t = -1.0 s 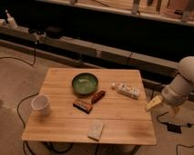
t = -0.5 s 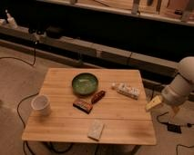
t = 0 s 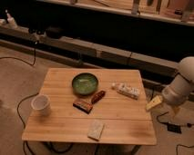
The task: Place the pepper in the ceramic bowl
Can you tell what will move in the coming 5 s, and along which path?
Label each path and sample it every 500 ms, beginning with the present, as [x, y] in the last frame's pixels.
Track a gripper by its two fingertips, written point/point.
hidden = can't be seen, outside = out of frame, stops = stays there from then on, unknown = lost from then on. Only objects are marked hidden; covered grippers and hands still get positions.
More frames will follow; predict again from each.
robot's right gripper: [170, 118]/[148, 113] [170, 118]/[148, 113] [170, 118]/[148, 113] [170, 118]/[148, 113] [167, 114]/[146, 109] [167, 114]/[145, 109] [150, 109]/[132, 103] [135, 96]/[119, 89] [131, 94]/[115, 87] [130, 94]/[114, 87] [124, 93]/[110, 85]

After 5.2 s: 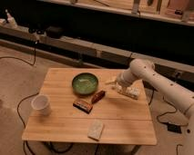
dark red pepper: [98, 97] [98, 97] [98, 97] [98, 97] [98, 97] [99, 97] [100, 98] [103, 97] [106, 90] [106, 78] [96, 72]
robot's right gripper: [121, 92]/[106, 85] [115, 93]/[101, 86] [111, 93]/[101, 89] [109, 94]/[98, 90] [107, 95]/[96, 91] [107, 98]/[96, 94] [106, 99]/[97, 95] [104, 97]/[100, 95] [111, 91]/[107, 89] [110, 74]/[106, 72] [98, 72]/[93, 70]

